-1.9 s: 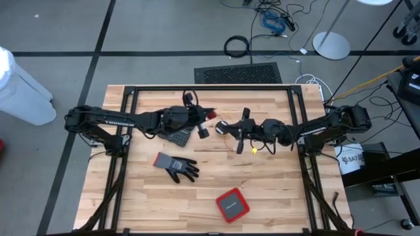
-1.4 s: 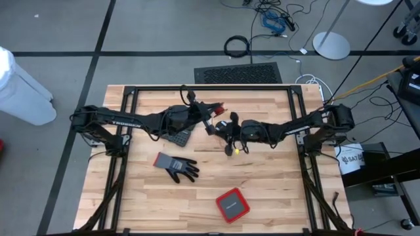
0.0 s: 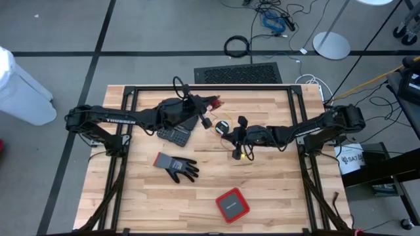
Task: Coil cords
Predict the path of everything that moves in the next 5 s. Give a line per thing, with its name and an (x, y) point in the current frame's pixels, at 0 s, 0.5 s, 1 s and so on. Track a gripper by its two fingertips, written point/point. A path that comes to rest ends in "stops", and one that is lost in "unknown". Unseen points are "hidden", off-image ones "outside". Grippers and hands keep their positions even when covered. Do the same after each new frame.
spool of red wire: (215, 104) (207, 113) (202, 116) (206, 116) (213, 122) (220, 128) (216, 126) (211, 123) (209, 120) (212, 118) (209, 119)
robot's left gripper: (216, 98)/(216, 98) (212, 115)/(212, 115) (203, 110)/(203, 110) (210, 108)/(210, 108) (219, 118)/(219, 118) (222, 124)/(222, 124) (222, 125)/(222, 125) (221, 125)/(221, 125) (210, 112)/(210, 112) (219, 108)/(219, 108) (207, 111)/(207, 111)
robot's right gripper: (223, 136)/(223, 136) (232, 120)/(232, 120) (233, 123)/(233, 123) (240, 143)/(242, 138) (229, 135)/(231, 128) (224, 132)/(226, 126) (218, 130)/(220, 124) (219, 127)/(219, 126) (220, 128)/(220, 128) (216, 134)/(216, 134) (225, 123)/(225, 123)

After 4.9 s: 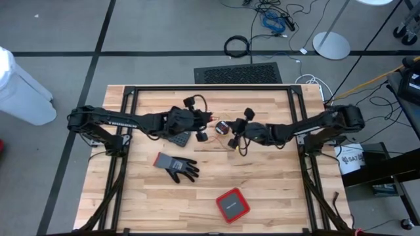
spool of red wire: (208, 119) (211, 121) (215, 124) (216, 126) (217, 126) (219, 127) (219, 129) (213, 123) (209, 113) stops
robot's left gripper: (210, 113)/(210, 113) (211, 99)/(211, 99) (221, 113)/(221, 113) (218, 120)/(218, 120) (220, 121)/(220, 121) (221, 122)/(221, 122) (221, 124)/(221, 124) (219, 121)/(219, 121) (212, 107)/(212, 107) (223, 113)/(223, 113) (210, 108)/(210, 108)
robot's right gripper: (226, 123)/(226, 123) (219, 141)/(219, 141) (234, 123)/(234, 123) (238, 131)/(239, 127) (222, 138)/(223, 131) (219, 132)/(221, 127) (220, 128)/(221, 125) (226, 122)/(226, 122) (221, 132)/(221, 132) (230, 123)/(230, 123) (227, 132)/(227, 132)

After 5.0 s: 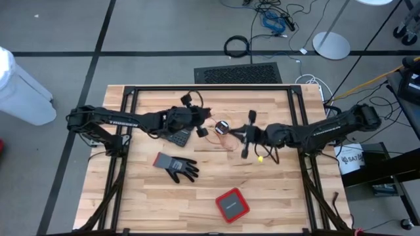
spool of red wire: (207, 115) (211, 120) (214, 125) (217, 125) (217, 125) (219, 126) (215, 125) (214, 117) (222, 122) (208, 119) (221, 108)
robot's left gripper: (210, 108)/(210, 108) (222, 109)/(222, 109) (217, 120)/(217, 120) (219, 119)/(219, 119) (220, 119)/(220, 119) (221, 120)/(221, 120) (219, 121)/(219, 121) (215, 109)/(215, 109) (224, 117)/(224, 117) (213, 113)/(213, 113) (222, 100)/(222, 100)
robot's right gripper: (227, 132)/(227, 132) (226, 130)/(226, 130) (241, 124)/(241, 123) (233, 142)/(234, 135) (225, 143)/(226, 136) (218, 136)/(220, 129) (222, 127)/(222, 127) (218, 134)/(218, 134) (227, 126)/(227, 126) (221, 133)/(221, 133) (222, 138)/(222, 138)

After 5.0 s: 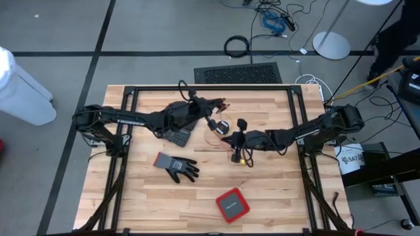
spool of red wire: (221, 108) (222, 124) (222, 124) (222, 125) (223, 125) (223, 125) (222, 125) (215, 115) (217, 112) (220, 109) (219, 115)
robot's left gripper: (222, 100)/(222, 100) (224, 118)/(224, 118) (224, 118)/(224, 118) (223, 117)/(223, 117) (225, 118)/(225, 118) (225, 120)/(225, 120) (223, 120)/(223, 120) (218, 109)/(218, 109) (222, 117)/(222, 117) (217, 105)/(217, 105) (226, 117)/(226, 117)
robot's right gripper: (222, 138)/(222, 138) (232, 129)/(232, 129) (229, 137)/(230, 133) (233, 142)/(233, 136) (227, 136)/(228, 130) (224, 132)/(225, 127) (227, 125)/(227, 124) (220, 134)/(220, 134) (229, 122)/(229, 122) (220, 137)/(220, 137) (229, 124)/(229, 124)

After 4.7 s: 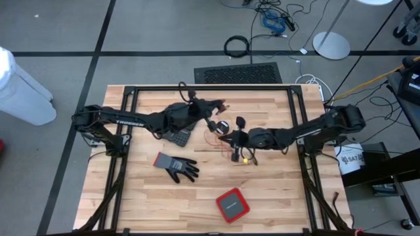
spool of red wire: (220, 108) (218, 119) (216, 130) (217, 133) (220, 133) (221, 132) (219, 131) (219, 125) (222, 127) (222, 130) (222, 131)
robot's left gripper: (222, 102)/(222, 102) (222, 126)/(222, 126) (217, 133)/(217, 133) (222, 127)/(222, 127) (224, 128)/(224, 128) (224, 129)/(224, 129) (223, 127)/(223, 127) (220, 117)/(220, 117) (225, 121)/(225, 121) (226, 123)/(226, 123) (226, 125)/(226, 125)
robot's right gripper: (219, 137)/(219, 137) (236, 120)/(236, 120) (236, 135)/(237, 132) (228, 140)/(229, 133) (225, 137)/(227, 130) (223, 133)/(223, 131) (230, 129)/(230, 129) (229, 132)/(229, 132) (229, 129)/(231, 125) (228, 130)/(230, 124) (226, 129)/(228, 124)

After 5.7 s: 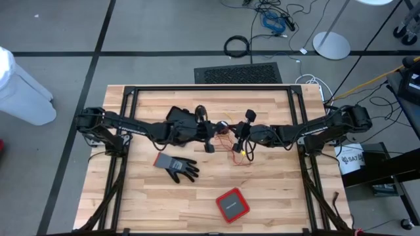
spool of red wire: (220, 130) (217, 118) (226, 119) (213, 125) (213, 125) (213, 125) (213, 125) (206, 118) (211, 111) (213, 114) (214, 117)
robot's left gripper: (223, 124)/(223, 124) (220, 112)/(220, 112) (228, 115)/(228, 115) (214, 119)/(214, 119) (213, 107)/(213, 107) (223, 104)/(223, 104) (215, 121)/(215, 121) (208, 111)/(208, 111) (212, 106)/(212, 106) (213, 108)/(213, 108) (218, 118)/(218, 119)
robot's right gripper: (227, 126)/(227, 126) (222, 135)/(222, 135) (225, 132)/(225, 132) (234, 124)/(234, 124) (226, 137)/(226, 137) (225, 136)/(225, 136) (236, 123)/(236, 123) (232, 130)/(232, 130) (231, 135)/(231, 135) (238, 133)/(239, 130) (240, 138)/(243, 130)

